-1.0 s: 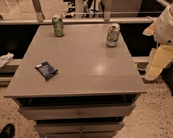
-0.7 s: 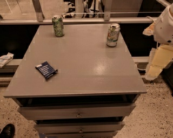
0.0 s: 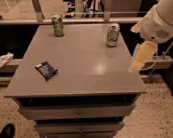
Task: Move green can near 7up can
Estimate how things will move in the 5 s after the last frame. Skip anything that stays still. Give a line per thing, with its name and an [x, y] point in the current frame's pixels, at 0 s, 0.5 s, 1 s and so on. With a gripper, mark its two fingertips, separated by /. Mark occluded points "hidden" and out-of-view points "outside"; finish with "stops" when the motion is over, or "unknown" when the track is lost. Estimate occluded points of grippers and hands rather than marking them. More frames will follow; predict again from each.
robot gripper with yellow fingers: [132, 72]/[133, 62] [106, 63]/[108, 54] [91, 57]/[94, 49] [86, 50]/[89, 42] [81, 43]/[85, 36] [74, 38]/[79, 31] [65, 35]/[71, 28] [57, 32]/[63, 25] [52, 30]/[59, 23] [51, 29]/[57, 22] [50, 27]/[55, 21]

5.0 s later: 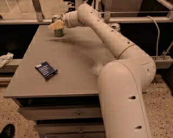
green soda can: [58, 26] [59, 25] [62, 23] [78, 29] [95, 34] [109, 35] [117, 37] [120, 39] [121, 40] [123, 40] [123, 40]
robot gripper with yellow fingers: [50, 27]/[55, 21] [51, 23]/[55, 20] [55, 21]/[58, 18] [71, 27]/[74, 23] [88, 32]/[90, 28] [102, 33]/[104, 28] [110, 35]/[112, 30] [113, 37]/[116, 32] [114, 38]/[116, 33] [116, 38]/[118, 33] [114, 41]/[118, 32]

